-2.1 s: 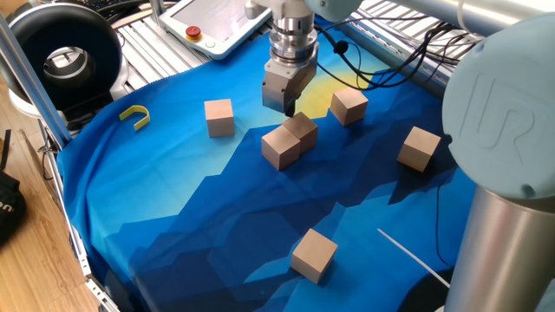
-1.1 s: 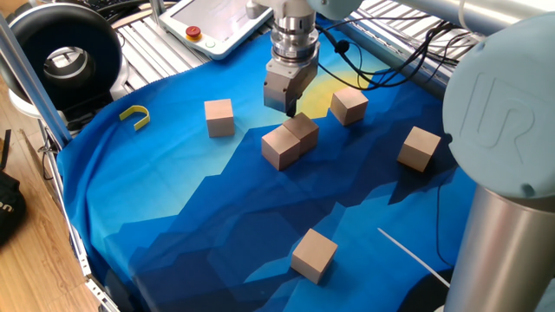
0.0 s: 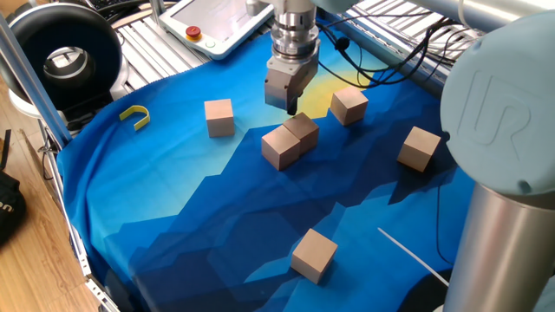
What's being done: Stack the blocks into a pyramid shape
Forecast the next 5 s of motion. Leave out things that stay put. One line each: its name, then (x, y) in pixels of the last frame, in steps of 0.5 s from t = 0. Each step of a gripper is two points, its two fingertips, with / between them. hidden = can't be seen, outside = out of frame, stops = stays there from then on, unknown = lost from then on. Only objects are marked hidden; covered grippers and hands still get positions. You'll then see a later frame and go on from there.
gripper: (290, 111)/(291, 110) (291, 96)/(293, 94) (280, 78)/(282, 76) (261, 79)/(264, 77) (257, 88)/(259, 87) (295, 62)/(297, 61) (330, 41)/(331, 40) (340, 34)/(342, 32) (333, 37)/(335, 35) (349, 48)/(351, 47) (351, 69)/(353, 68)

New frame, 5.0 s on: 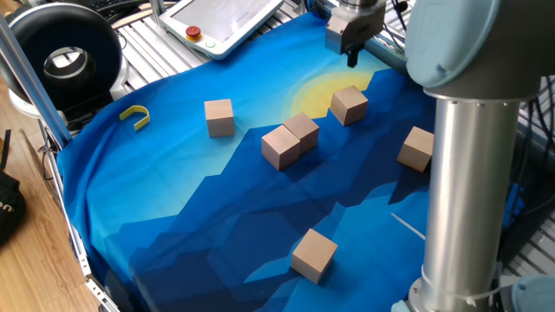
wooden cube: (349, 106) (349, 106) (349, 106) (348, 106) (346, 107) (343, 109) (338, 112) (331, 114) stops
gripper: (351, 66)/(353, 65) (360, 79)/(362, 78) (359, 88)/(361, 87) (358, 94)/(360, 94) (360, 97)/(362, 96) (357, 99)/(359, 98) (352, 100)/(354, 99) (343, 98)/(345, 98) (337, 100)/(340, 99) (339, 101)/(342, 100) (340, 104)/(342, 103)

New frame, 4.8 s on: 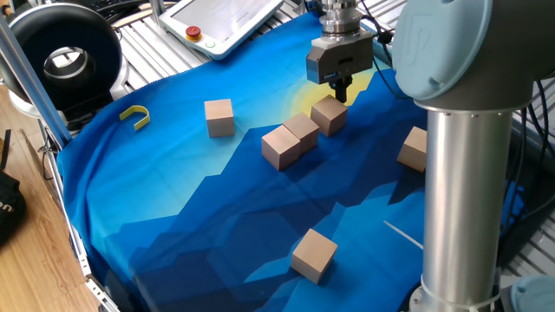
gripper: (341, 102)/(343, 101) (339, 107)/(341, 106) (337, 111)/(340, 110) (337, 112)/(340, 112) (348, 108)/(350, 107) (348, 108)/(350, 107) (342, 109)/(344, 109) (338, 110)/(341, 110) (339, 110)/(341, 110) (336, 107)/(338, 107) (330, 108)/(333, 107)

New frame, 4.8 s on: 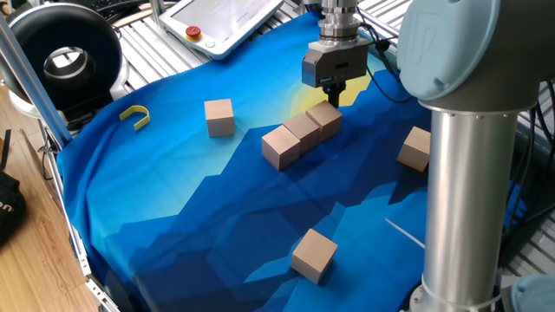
gripper: (332, 108)/(335, 107) (328, 108)/(331, 108) (329, 109)/(332, 108) (333, 110)/(336, 110) (338, 113)/(340, 112) (336, 115)/(339, 114) (335, 115)/(338, 115) (335, 114)/(338, 114) (337, 108)/(339, 107) (327, 96)/(330, 95) (316, 87)/(318, 87)

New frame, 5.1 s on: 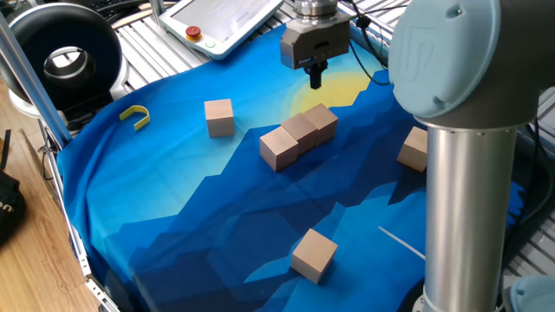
gripper: (314, 86)/(317, 86) (294, 85)/(297, 84) (280, 98)/(283, 97) (274, 106)/(276, 106) (279, 117)/(281, 116) (281, 123)/(283, 122) (281, 125)/(284, 124) (283, 125)/(286, 125) (282, 122)/(285, 122) (281, 105)/(283, 104) (299, 93)/(301, 92)

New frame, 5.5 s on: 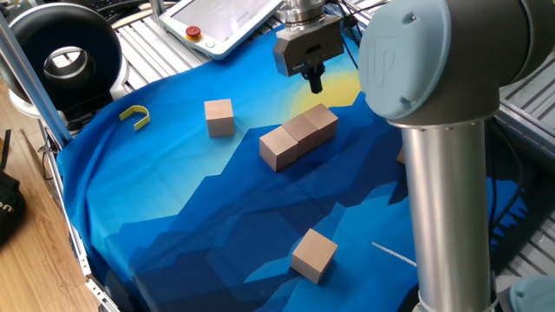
gripper: (317, 91)/(320, 90) (304, 80)/(307, 79) (288, 60)/(290, 59) (288, 47)/(290, 46) (296, 38)/(298, 37) (297, 35)/(300, 33) (299, 37)/(301, 36) (294, 38)/(297, 37) (286, 39)/(288, 38) (282, 41)/(284, 40) (309, 55)/(311, 54)

